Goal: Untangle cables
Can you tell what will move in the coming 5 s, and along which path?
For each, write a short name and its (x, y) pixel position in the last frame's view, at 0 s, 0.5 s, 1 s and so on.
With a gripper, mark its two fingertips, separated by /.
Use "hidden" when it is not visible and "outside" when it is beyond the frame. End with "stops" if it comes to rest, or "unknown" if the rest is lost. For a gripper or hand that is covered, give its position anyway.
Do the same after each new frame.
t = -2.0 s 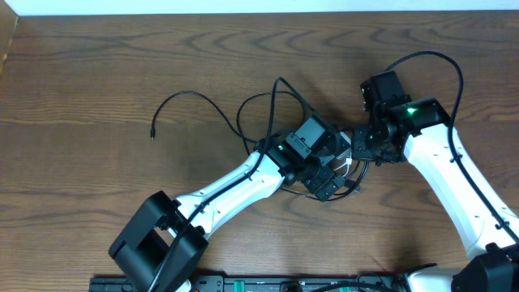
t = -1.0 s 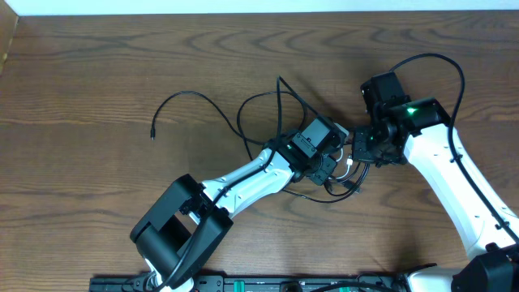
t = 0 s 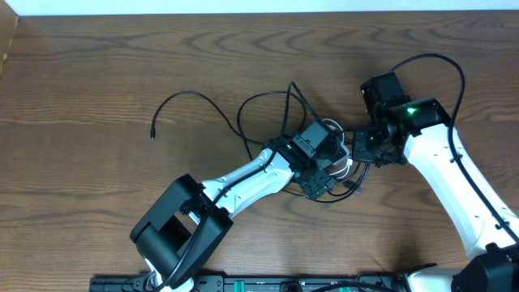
white cable: (335, 152) (336, 152) (314, 134) (279, 119) (223, 107) (225, 107) (227, 108) (218, 119) (230, 120) (254, 128) (267, 143)
black cable with small loop: (253, 122) (253, 122) (251, 121) (245, 119) (234, 116) (235, 116) (237, 116) (235, 117) (232, 118) (237, 123) (244, 130)
long black cable: (319, 164) (319, 164) (317, 160) (315, 155) (312, 148) (328, 148) (342, 149) (317, 149) (292, 147) (300, 150) (314, 156)
robot's left gripper: (311, 164)/(328, 188) (316, 163)/(331, 185) (317, 153)/(318, 154) (202, 76)/(204, 76) (133, 80)/(135, 79) (98, 85)/(99, 84) (108, 83)/(109, 82) (111, 85)/(112, 83) (229, 106)/(230, 106) (272, 67)/(272, 69) (278, 70)/(279, 71)
robot's right gripper: (366, 155)/(366, 155) (366, 155)/(366, 155) (366, 155)/(366, 155) (379, 155)/(379, 155) (399, 153)/(399, 153) (438, 155)/(438, 155) (462, 161)/(462, 161) (435, 140)/(442, 146) (348, 126)/(372, 122) (298, 106)/(327, 96) (267, 136)/(286, 122)

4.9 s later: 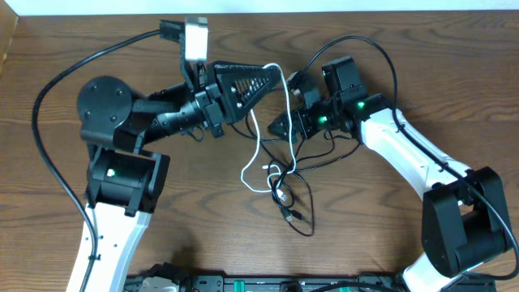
white cable: (270, 144) (255, 137) (235, 134) (224, 142) (224, 146) (227, 147) (228, 148) (230, 149) (230, 149) (233, 150) (258, 151)
long black cable: (316, 156) (307, 158) (302, 159) (302, 159) (302, 159) (302, 159) (302, 158) (302, 157) (302, 156) (309, 152) (332, 141)
robot's left gripper: (277, 71)/(278, 72) (274, 76)/(275, 76) (232, 67)/(233, 67) (201, 86)/(202, 86) (194, 90)/(195, 90) (193, 94)/(195, 94) (193, 97)/(195, 97) (199, 99)/(201, 99) stops
robot's right gripper: (269, 130)/(289, 117) (293, 127)/(320, 122) (267, 158)/(298, 147) (246, 163)/(275, 154) (255, 162)/(277, 165) (262, 159)/(279, 167) (289, 158)/(289, 158) (307, 129)/(319, 134) (260, 150)/(275, 154) (264, 154)/(269, 156) (311, 147)/(311, 147)

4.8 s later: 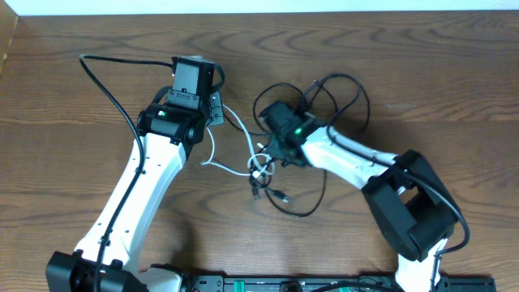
white cable: (238, 150) (287, 153) (304, 155) (308, 155) (310, 151) (311, 151) (312, 151) (312, 151) (310, 149) (298, 141) (296, 140)
black cable with small loop: (243, 125) (254, 121) (256, 120) (256, 120) (256, 120) (256, 120) (256, 120) (256, 120) (256, 120) stops
long black cable: (318, 146) (353, 134) (360, 131) (360, 132) (359, 132) (359, 132) (359, 132) (359, 133) (358, 132) (352, 129) (352, 124)
robot's left gripper: (201, 102)/(202, 102) (197, 105)/(226, 103) (257, 139)/(275, 140) (281, 169)/(297, 169) (295, 159)/(311, 158) (295, 150)/(312, 150) (303, 157)/(319, 160) (308, 162)/(310, 162) (301, 159)/(302, 159) (292, 153)/(294, 152) (295, 146)/(296, 145)
robot's right gripper: (285, 151)/(285, 151) (339, 142)/(339, 142) (336, 144)/(336, 144) (333, 144)/(333, 144) (335, 146)/(335, 146) (333, 146)/(333, 146) (333, 147)/(333, 147) (333, 147)/(333, 147) (331, 145)/(338, 148) (312, 138)/(337, 139) (305, 157)/(311, 158)

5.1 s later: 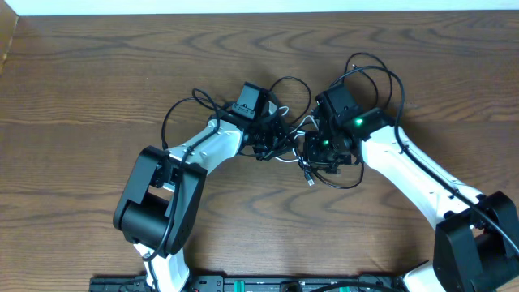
white cable: (296, 140) (298, 141) (298, 141) (298, 140) (298, 141) (298, 143) (298, 143) (298, 143) (298, 141) (298, 140) (289, 150)
long black cable: (352, 123) (352, 124) (352, 124) (352, 125) (350, 126) (345, 127) (345, 127) (344, 127) (340, 124) (336, 122) (331, 130)
robot's left gripper: (297, 146)/(298, 146) (300, 148)/(301, 147) (300, 148)/(301, 147) (300, 148)/(301, 147) (289, 162)/(291, 162) (287, 162)/(288, 161) (287, 162)/(288, 161) (286, 162)/(287, 162) (284, 165)/(285, 164) (278, 169)/(279, 168) (255, 169)/(256, 168)
robot's right gripper: (304, 157)/(310, 158) (304, 158)/(304, 158) (307, 159)/(307, 159) (312, 169)/(312, 169) (310, 152)/(310, 152) (305, 166)/(310, 167) (304, 177)/(307, 177) (306, 167)/(306, 167) (332, 116)/(332, 116) (325, 114)/(325, 114) (388, 149)/(388, 149)

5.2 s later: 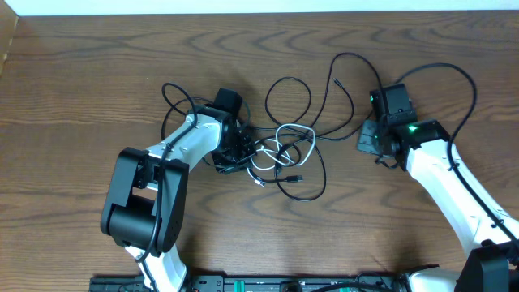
white cable: (282, 150) (282, 148) (285, 147) (288, 146) (289, 144) (291, 143) (293, 141) stops
robot's left gripper: (249, 167)/(251, 167) (256, 161)/(257, 161) (269, 161)/(270, 161) (269, 161)/(271, 161) (269, 161)/(271, 161) (269, 161)/(271, 161) (273, 155)/(274, 155) stops
robot's right gripper: (372, 140)/(373, 140) (301, 145)/(306, 144) (289, 153)/(293, 153) (285, 159)/(288, 159) (288, 160)/(288, 160) (289, 160)/(289, 160) (304, 129)/(304, 129) (294, 140)/(302, 141) (287, 153)/(293, 155) (293, 150)/(297, 152) (295, 152)/(295, 152)

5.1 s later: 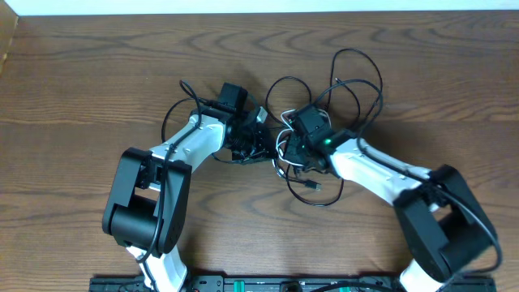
white cable: (295, 140) (293, 139) (296, 144) (297, 144) (296, 145) (287, 145) (287, 148) (296, 153) stops
long black cable: (336, 128) (330, 126) (333, 130) (333, 130) (332, 129) (327, 125) (322, 121) (319, 123) stops
robot's left gripper: (276, 156)/(277, 156) (276, 152)/(281, 151) (268, 133)/(279, 130) (240, 145)/(252, 141) (236, 146)/(248, 142) (238, 146)/(250, 142) (261, 137)/(268, 134) (283, 127)/(288, 126) (282, 131)/(287, 130) (280, 151)/(287, 151) (276, 158)/(283, 158)
robot's right gripper: (294, 151)/(294, 151) (302, 132)/(302, 132) (311, 137)/(315, 138) (290, 151)/(298, 152) (291, 157)/(296, 159) (291, 158)/(291, 158) (284, 138)/(284, 138) (305, 152)/(310, 152) (308, 154)/(320, 155) (308, 168)/(318, 170) (304, 169)/(314, 173)

